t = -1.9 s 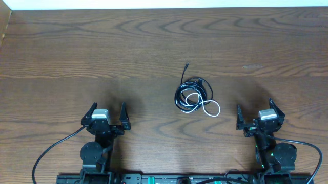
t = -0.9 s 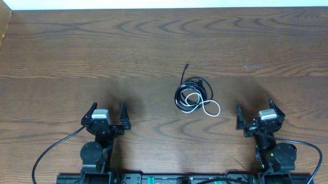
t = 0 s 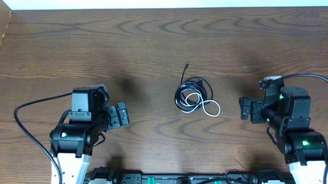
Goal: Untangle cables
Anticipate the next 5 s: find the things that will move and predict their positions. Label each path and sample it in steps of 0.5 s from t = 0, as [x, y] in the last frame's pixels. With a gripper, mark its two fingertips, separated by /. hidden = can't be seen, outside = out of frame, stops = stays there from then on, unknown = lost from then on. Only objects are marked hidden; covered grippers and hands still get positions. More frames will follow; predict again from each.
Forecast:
white cable: [200, 104] [201, 104] [201, 104] [202, 103] [202, 98] [208, 99] [204, 103] [185, 103] [186, 102] [178, 83] [171, 69]
long black cable: [193, 93] [193, 93] [194, 93] [195, 92] [197, 90] [204, 89] [204, 95] [192, 101] [193, 101] [194, 95] [197, 92]
short black cable: [191, 96] [191, 96] [192, 96] [193, 95] [195, 91] [202, 90] [201, 93] [186, 94] [186, 94] [184, 93] [190, 92]
robot's left gripper: [99, 115]/[125, 110] [134, 88]/[158, 90] [174, 98]/[188, 103] [173, 95]/[186, 98] [178, 97]/[179, 97] [195, 85]/[196, 85] [177, 84]/[179, 84] [157, 93]/[170, 93] [172, 122]/[180, 125] [162, 50]/[162, 50] [167, 43]/[168, 43]
robot's right gripper: [240, 99]/[268, 97] [232, 95]/[258, 91] [232, 95]/[258, 91] [232, 95]/[258, 91] [232, 95]/[258, 91] [214, 92]/[233, 84] [211, 85]/[211, 85] [233, 88]/[243, 90] [221, 95]/[234, 95] [213, 88]/[230, 86] [184, 89]/[198, 82]

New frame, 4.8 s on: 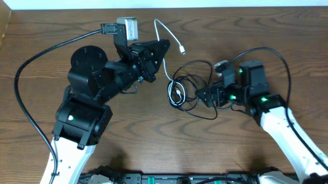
white cable: [173, 69] [168, 69] [173, 79] [188, 94] [188, 94] [190, 95] [191, 95] [194, 92] [200, 79] [170, 80] [175, 92]
long black cable: [194, 90] [203, 94] [227, 100] [221, 111] [221, 111] [221, 111] [221, 112] [222, 111] [225, 106] [221, 104] [221, 104]
short black cable: [183, 93] [200, 90] [224, 90] [213, 106] [214, 106] [215, 106] [215, 107] [215, 106] [212, 102] [207, 99] [204, 96]
robot's left gripper: [167, 42]/[168, 42] [142, 54]/[143, 54] [78, 49]/[78, 48] [145, 67]/[164, 64] [188, 102]/[203, 105] [195, 103]/[209, 107] [197, 101]/[205, 104] [200, 103]/[201, 103] [202, 69]/[203, 69] [135, 74]/[137, 73] [133, 89]/[144, 86]
robot's right gripper: [196, 92]/[211, 85] [216, 91]/[216, 91] [235, 93]/[235, 93] [224, 107]/[227, 107] [223, 107]/[232, 108] [230, 110]/[230, 110] [230, 110]/[230, 110] [230, 111]/[230, 111] [231, 112]/[231, 112] [237, 116]/[238, 116] [233, 85]/[237, 86]

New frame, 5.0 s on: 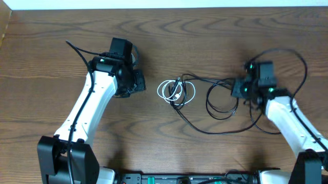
white cable: [175, 92] [175, 92] [175, 92] [176, 91] [179, 76] [210, 73] [249, 73] [262, 73] [259, 73] [265, 80] [272, 87]
long black cable: [221, 104] [221, 106] [221, 106] [221, 106] [222, 107] [228, 106] [234, 106] [237, 105] [237, 105] [235, 104] [234, 103]
short black cable: [204, 96] [204, 97] [204, 98] [204, 98] [204, 99] [210, 98] [218, 97] [221, 97] [221, 97] [206, 96] [188, 95]
robot's left gripper: [133, 89]/[144, 86] [119, 98]/[135, 94] [116, 98]/[132, 94] [116, 98]/[132, 94] [116, 98]/[132, 94] [116, 98]/[132, 93] [116, 97]/[132, 93] [159, 90]/[181, 90] [200, 83]/[218, 98] [197, 92]/[198, 93] [136, 65]/[137, 65]
robot's right gripper: [233, 85]/[237, 86] [190, 77]/[203, 71] [180, 95]/[190, 92] [177, 91]/[184, 92] [177, 60]/[177, 60] [242, 32]/[242, 32] outside [307, 74]/[307, 74] [303, 73]/[303, 73] [307, 73]/[307, 73] outside

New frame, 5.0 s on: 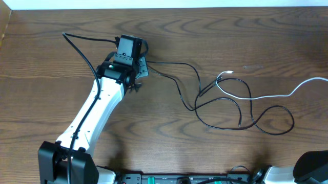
white cable: [273, 89] [249, 81] [228, 88] [222, 91] [217, 93] [215, 92] [216, 92] [237, 91] [266, 88] [294, 85] [302, 84]
short black cable: [188, 95] [192, 96] [192, 96] [192, 96] [192, 97] stops
robot's left gripper: [135, 65]/[136, 65] [144, 81]/[145, 81] [144, 81]/[145, 81] [144, 82]/[145, 81] [144, 82]/[145, 82] [144, 82]/[145, 82] [144, 82]/[145, 82] [144, 82]/[145, 82] [145, 83]/[146, 82] [148, 81]/[149, 81] [150, 82]/[151, 82]
robot's right gripper: outside [258, 58]/[258, 58] [219, 82]/[222, 82] [218, 90]/[223, 89] [210, 93]/[216, 92] [209, 93]/[213, 91] [216, 96]/[216, 96] [269, 54]/[269, 54] outside [281, 69]/[293, 75] [191, 87]/[203, 80]

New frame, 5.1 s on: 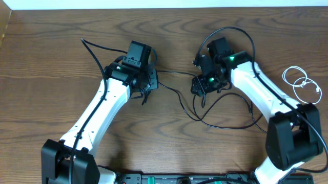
long black cable: [235, 104] [252, 102] [272, 105] [272, 104] [272, 104] [273, 103] [272, 103] [270, 103] [270, 103] [270, 103] [276, 103]
short black cable: [193, 99] [197, 95] [202, 88] [202, 88] [196, 88] [163, 87] [161, 85] [145, 76] [146, 96] stops
robot's left gripper: [150, 82]/[151, 82] [143, 83]/[158, 82] [146, 86]/[161, 85] [188, 97]/[205, 102] [194, 96]/[194, 96] [147, 76]/[148, 76] [156, 61]/[156, 61] [139, 59]/[140, 59] [135, 92]/[136, 92] stops
robot's right gripper: [192, 91]/[204, 86] [299, 43]/[299, 43] outside [326, 70]/[326, 70] [325, 70]/[325, 70] [309, 63]/outside [224, 92]/[242, 89] [195, 112]/[208, 102] [187, 109]/[201, 100] [191, 107]/[201, 104] [217, 81]/[217, 81]

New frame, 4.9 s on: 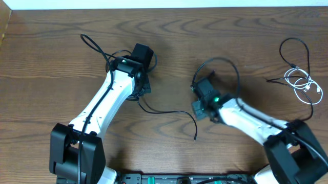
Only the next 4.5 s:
long black cable: [271, 103] [295, 100] [293, 99] [293, 99] [296, 85] [309, 60] [303, 67] stops
short black cable: [145, 96] [145, 96] [145, 96] [145, 96] [145, 96] [145, 96] [159, 92] [207, 100] stops
robot's left gripper: [134, 92]/[135, 92] [134, 92]/[135, 92] [134, 92]/[135, 92] [134, 93]/[135, 93] [134, 93]/[135, 92] [134, 93]/[135, 92] [165, 79]/[166, 79] [163, 88]/[178, 92] [119, 87]/[136, 85] [118, 87]/[136, 85]
robot's right gripper: [203, 106]/[203, 106] outside [283, 94]/[311, 108] [278, 118]/[291, 132] [307, 99]/[307, 99] outside [277, 60]/[290, 65] [255, 68]/[271, 72] [187, 108]/[204, 107] [189, 107]/[192, 107]

